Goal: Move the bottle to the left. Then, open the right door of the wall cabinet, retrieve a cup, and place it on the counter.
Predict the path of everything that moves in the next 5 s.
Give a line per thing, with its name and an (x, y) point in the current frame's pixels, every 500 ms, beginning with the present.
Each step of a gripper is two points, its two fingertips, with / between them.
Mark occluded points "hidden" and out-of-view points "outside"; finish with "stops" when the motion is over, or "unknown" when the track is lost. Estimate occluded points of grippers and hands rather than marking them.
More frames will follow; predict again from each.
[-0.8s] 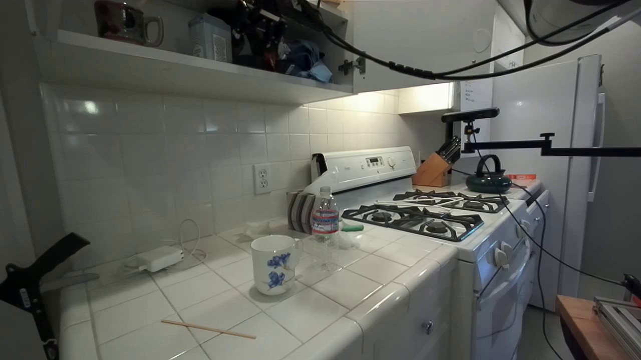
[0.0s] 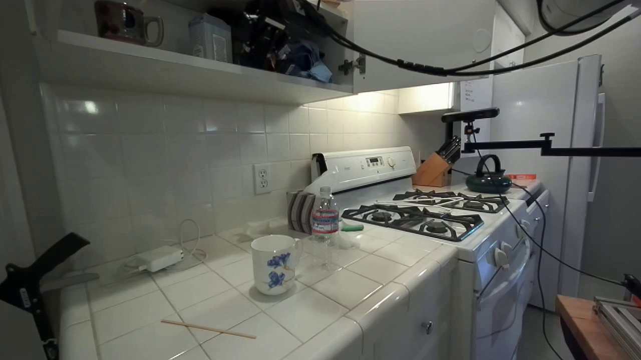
small black cup: (231, 31) (240, 24) (250, 17) (289, 44) (339, 137) (378, 175) (384, 193) (382, 209) (387, 226) (393, 234) (396, 236)
gripper: (259, 62)/(245, 59) (256, 51)/(255, 51) outside (275, 8)/(274, 7) (328, 129)/(328, 129) (373, 170)/(373, 169) (376, 194)/(376, 194) (370, 208)/(369, 208) (373, 222)/(372, 222) (383, 238)/(382, 238) (387, 211)/(372, 211)

